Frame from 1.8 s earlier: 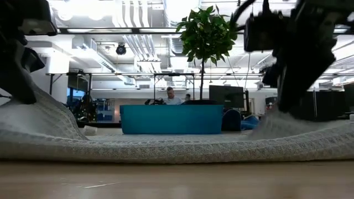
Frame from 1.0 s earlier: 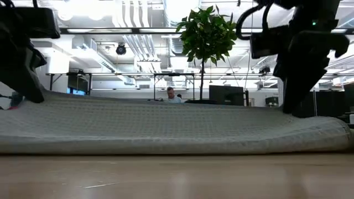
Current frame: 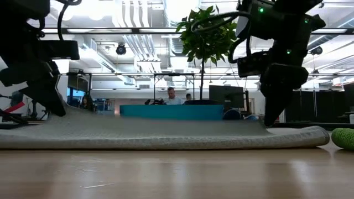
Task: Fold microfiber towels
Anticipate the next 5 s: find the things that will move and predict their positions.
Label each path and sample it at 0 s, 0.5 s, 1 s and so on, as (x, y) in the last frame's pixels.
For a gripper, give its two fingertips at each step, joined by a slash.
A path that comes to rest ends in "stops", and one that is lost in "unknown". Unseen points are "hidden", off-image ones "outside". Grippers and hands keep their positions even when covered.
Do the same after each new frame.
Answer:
beige waffle towel: (160, 136) (160, 139) (160, 139) (160, 139) (151, 142) (128, 147) (118, 150) (116, 150) (116, 150) (114, 150) (100, 151)
robot's left gripper: (64, 113)/(64, 113) (65, 110)/(65, 112) (52, 109)/(45, 99) (75, 91)/(68, 80) (61, 133)/(61, 133) outside outside (158, 97)/(158, 97) (194, 127)/(194, 127) (166, 131)/(166, 131) (183, 138)/(183, 138)
robot's right gripper: (265, 126)/(265, 126) (255, 109)/(256, 110) (224, 80)/(226, 86) (227, 66)/(230, 77) (254, 140)/(254, 140) (230, 142)/(230, 142) (206, 93)/(206, 93) (255, 45)/(255, 45) (314, 29)/(314, 29) (289, 28)/(289, 28) (287, 17)/(287, 17)

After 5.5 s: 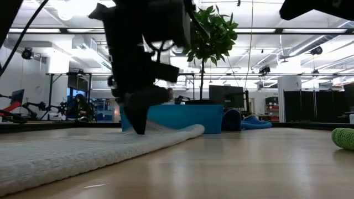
beige waffle towel: (83, 151) (83, 151) (83, 151) (83, 151) (83, 151) (83, 151) (113, 155) (143, 159) (149, 160) stops
robot's left gripper: (142, 129)/(142, 129) (48, 123)/(48, 123) (105, 145)/(105, 145) (25, 99)/(25, 99) (52, 146)/(52, 146) outside (125, 171)/(125, 171) (145, 52)/(145, 52) outside outside outside
robot's right gripper: (281, 18)/(281, 18) (278, 20)/(278, 20) (278, 17)/(278, 17) (280, 12)/(280, 12) (288, 11)/(288, 11) (297, 8)/(297, 8) (302, 1)/(302, 1) outside outside outside/(303, 132) (302, 194)/(248, 152)

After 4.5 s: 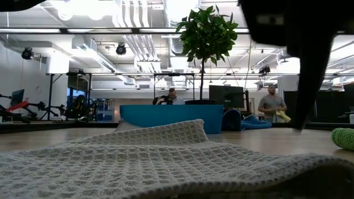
beige waffle towel: (149, 160) (149, 160) (174, 155) (167, 146) (133, 126) (123, 114) (120, 106) (117, 95) (113, 83) (139, 99) (128, 110)
robot's right gripper: outside/(303, 132) (302, 194)/(248, 152) (267, 176)/(264, 174) (262, 149)/(262, 149) (196, 83)/(195, 83) (193, 59)/(193, 59) (183, 36)/(183, 37) (187, 9)/(187, 9) outside outside (213, 25)/(213, 25)

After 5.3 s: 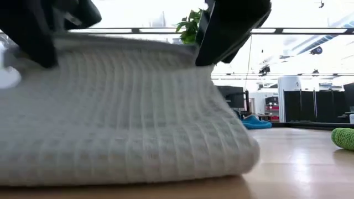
beige waffle towel: (122, 122) (119, 130) (121, 132) (123, 134) (126, 137) (124, 141) (124, 141) (124, 141) (124, 142) (122, 143) (121, 142)
robot's left gripper: (49, 63)/(49, 63) (88, 91)/(88, 91) (105, 102)/(105, 102) (110, 111)/(110, 111) (115, 112)/(115, 112) (110, 101)/(109, 105) (88, 69)/(82, 62) (61, 97)/(41, 96) (62, 126)/(41, 132) (47, 156)/(30, 164) (33, 152)/(33, 152)
robot's right gripper: (203, 69)/(203, 69) (194, 104)/(194, 104) (194, 114)/(194, 114) (192, 115)/(192, 115) (191, 114)/(191, 114) (195, 97)/(197, 97) (204, 17)/(202, 31) (226, 27)/(213, 45) (210, 119)/(196, 117) (216, 166)/(207, 159) (222, 147)/(221, 147)

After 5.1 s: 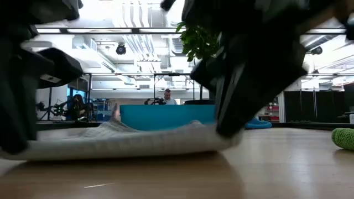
beige waffle towel: (121, 142) (132, 109) (135, 113) (140, 126) (145, 134) (149, 136) (149, 135) (150, 130) (152, 117) (153, 104) (156, 64)
robot's left gripper: (14, 146)/(14, 146) (13, 43)/(13, 43) (65, 61)/(65, 61) (93, 84)/(93, 84) (100, 106)/(100, 106) (102, 112)/(98, 115) (109, 81)/(102, 73) (103, 141)/(89, 144) (91, 150)/(84, 156) (94, 95)/(94, 95) (116, 27)/(116, 27)
robot's right gripper: (226, 131)/(226, 132) (260, 54)/(259, 54) (219, 82)/(219, 82) (213, 106)/(213, 106) (206, 120)/(206, 120) (197, 119)/(197, 119) (212, 85)/(198, 93) (206, 134)/(195, 131) (208, 161)/(202, 155) (200, 84)/(200, 84) (191, 31)/(191, 31)

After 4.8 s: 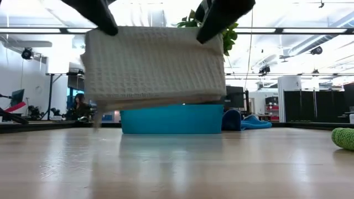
beige waffle towel: (155, 66) (158, 62) (166, 78) (178, 98) (185, 109) (168, 97) (171, 114) (173, 106) (168, 101) (163, 97) (165, 99)
robot's left gripper: (112, 33)/(112, 33) (126, 35)/(126, 35) (141, 60)/(141, 60) (148, 81)/(148, 81) (144, 92)/(144, 92) (145, 83)/(145, 83) (145, 78)/(145, 78) (155, 80)/(155, 79) (166, 89)/(163, 84) (146, 104)/(143, 101) (143, 98)/(143, 98)
robot's right gripper: (201, 42)/(201, 42) (185, 40)/(185, 40) (191, 64)/(191, 64) (195, 85)/(195, 85) (198, 93)/(198, 93) (181, 72)/(181, 72) (184, 101)/(184, 101) (181, 87)/(181, 88) (179, 82)/(179, 82) (176, 77)/(176, 77) (184, 84)/(184, 84)

